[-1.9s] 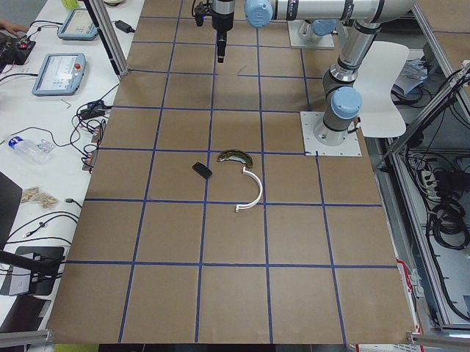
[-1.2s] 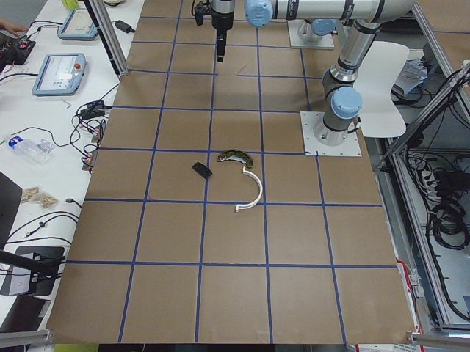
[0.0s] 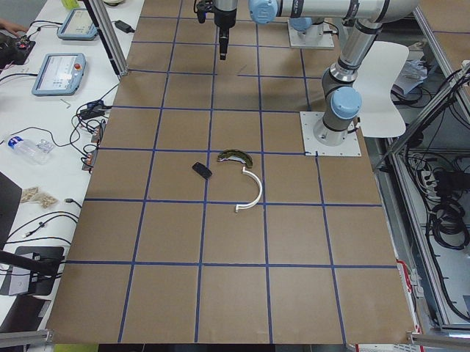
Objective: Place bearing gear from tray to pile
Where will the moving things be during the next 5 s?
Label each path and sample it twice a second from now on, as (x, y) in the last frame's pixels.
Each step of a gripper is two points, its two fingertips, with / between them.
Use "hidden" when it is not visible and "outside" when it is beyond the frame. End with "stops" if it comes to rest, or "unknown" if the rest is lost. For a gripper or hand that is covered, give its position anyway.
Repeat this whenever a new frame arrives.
robot's right gripper: outside outside outside outside outside outside outside outside outside outside (235, 27)/(236, 24)

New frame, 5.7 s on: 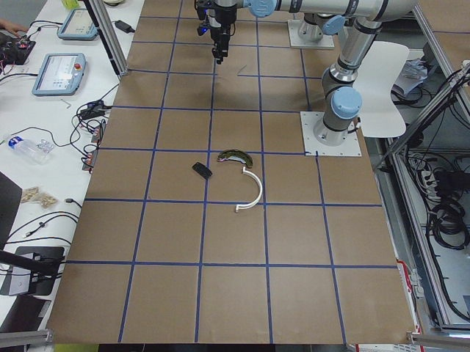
small black bearing gear: (219, 62) (219, 67) (220, 72) stops
robot's left gripper: (225, 57)/(226, 43) (226, 60)/(227, 46) (221, 60)/(222, 46) (217, 53)/(218, 39) (216, 59)/(216, 46) (220, 71)/(220, 59) (219, 75)/(220, 65) (221, 78)/(222, 68) (221, 80)/(221, 71) (219, 79)/(220, 70) (219, 77)/(219, 74)
robot's right gripper: (221, 65)/(223, 62) (220, 64)/(224, 58) (215, 28)/(217, 18) outside outside outside outside outside outside outside outside

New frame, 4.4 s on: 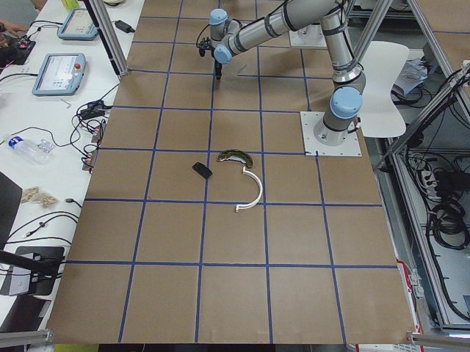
small black bearing gear: (220, 73) (220, 75) (218, 77) (212, 102) (205, 131) (202, 152) (203, 153) stops
small black bearing gear: hidden hidden hidden hidden (240, 12) (230, 35) (221, 45) (213, 56) (211, 65) (215, 74) (220, 82)
robot's left gripper: (219, 80)/(220, 70) (219, 77)/(219, 74) (217, 78)/(218, 75) (213, 101)/(213, 98) (205, 135)/(206, 132) (203, 153)/(204, 149) (200, 155)/(205, 145) (200, 148)/(207, 133) (201, 131)/(207, 116) (210, 102)/(211, 89) (220, 85)/(219, 73)
robot's right gripper: outside outside outside outside (242, 15)/(243, 13) (232, 38)/(233, 35) (220, 62)/(221, 59) (217, 70)/(219, 66) (205, 39)/(208, 28) outside outside

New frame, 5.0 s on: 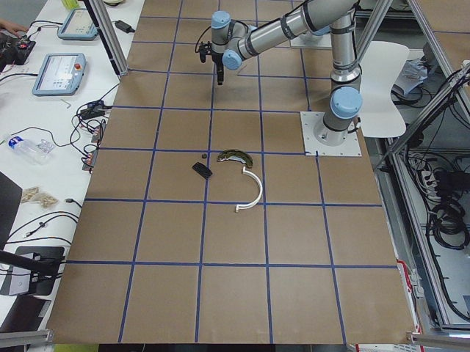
small black bearing gear: (220, 82) (220, 82) (219, 83) (214, 92) (208, 102) (203, 112) (200, 137) (197, 154) (195, 154) stops
robot's left gripper: (220, 85)/(219, 73) (219, 84)/(218, 72) (219, 85)/(219, 77) (218, 82)/(218, 78) (213, 87)/(213, 83) (203, 113)/(204, 110) (203, 145)/(205, 141) (195, 158)/(197, 154) (191, 156)/(193, 152) (186, 150)/(193, 136) (193, 98)/(197, 84)

